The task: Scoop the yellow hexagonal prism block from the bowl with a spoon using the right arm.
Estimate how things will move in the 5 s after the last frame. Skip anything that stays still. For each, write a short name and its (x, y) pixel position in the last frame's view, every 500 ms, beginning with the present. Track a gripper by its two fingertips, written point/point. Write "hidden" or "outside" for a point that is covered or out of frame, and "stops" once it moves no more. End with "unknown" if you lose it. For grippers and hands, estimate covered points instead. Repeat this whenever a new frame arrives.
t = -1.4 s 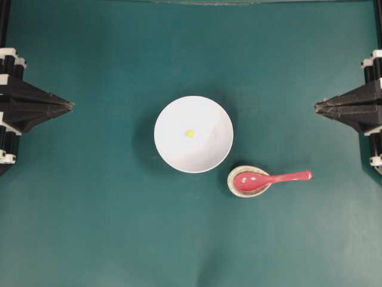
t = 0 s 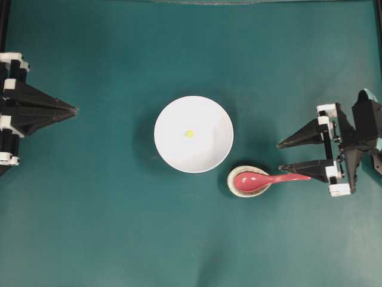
red spoon: (269, 179) (269, 179) (269, 179) (269, 179) (269, 179) (268, 180) (267, 179) (262, 168) (246, 140) (231, 132) (220, 128)
robot's right gripper: (287, 176)/(282, 139) (278, 183)/(276, 149) (279, 191)/(277, 157) (283, 198)/(279, 164) (282, 196)/(278, 163) (280, 192)/(277, 167) (279, 191)/(277, 169) (276, 183)/(273, 160) (257, 147)/(257, 124) (235, 132)/(236, 111) (228, 137)/(230, 117)

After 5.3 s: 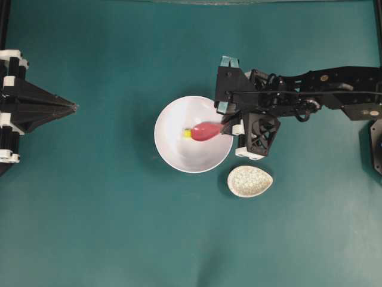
red spoon: (217, 128) (207, 128) (197, 127) (195, 126) (193, 125) (195, 123) (195, 124) (193, 124) (192, 124) (202, 117) (218, 105)
yellow hexagonal block: (187, 133) (178, 132) (168, 130) (166, 128) (162, 125) (161, 123) (162, 124) (163, 125) (164, 125) (173, 117) (187, 105)
robot's right gripper: (223, 137)/(225, 116) (211, 138)/(213, 118) (203, 137)/(205, 116) (200, 135)/(202, 115) (199, 134)/(202, 113) (201, 132)/(204, 111) (201, 133)/(204, 112) (199, 134)/(202, 113) (196, 133)/(199, 112) (201, 132)/(204, 110) (230, 118)/(232, 93)

